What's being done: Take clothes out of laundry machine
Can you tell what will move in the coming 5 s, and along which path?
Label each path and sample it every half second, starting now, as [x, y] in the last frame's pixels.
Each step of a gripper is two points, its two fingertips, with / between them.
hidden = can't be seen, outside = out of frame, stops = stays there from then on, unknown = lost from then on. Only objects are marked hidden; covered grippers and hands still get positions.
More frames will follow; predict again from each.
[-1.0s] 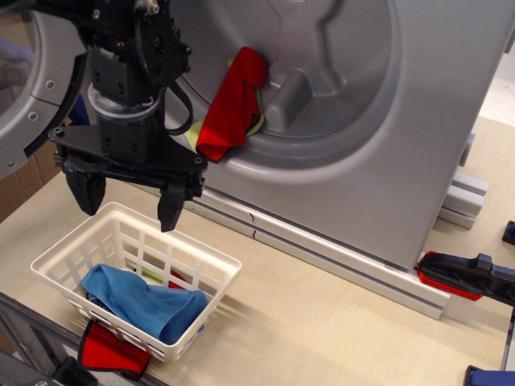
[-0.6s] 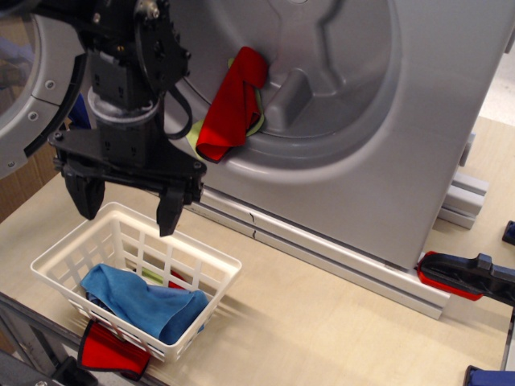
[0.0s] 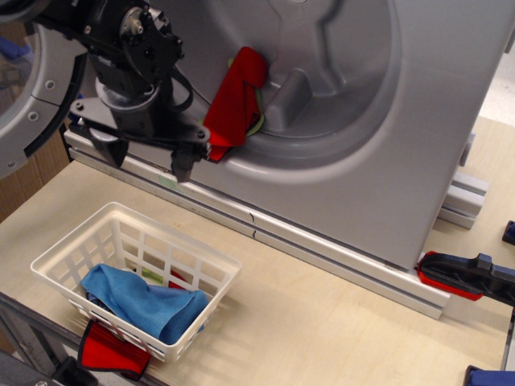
red cloth: [233, 105] [233, 105] [233, 105] [233, 105] [230, 113] [234, 113] [217, 143] [171, 195] [125, 248] [111, 290] [110, 268]
light green cloth: [228, 117] [228, 117] [228, 117] [228, 117] [228, 119] [229, 120] [214, 148] [169, 201] [124, 254] [109, 296] [109, 283]
black robot gripper: [116, 166]/[182, 182] [158, 124]/[217, 139] [204, 94]/[262, 111] [200, 90]/[257, 109] [205, 101]/[257, 120] [222, 103]/[254, 117] [213, 130]/[229, 137] [167, 177]/[184, 183] [121, 223]/[139, 230] [104, 274]/[127, 277] [86, 262]/[129, 259]

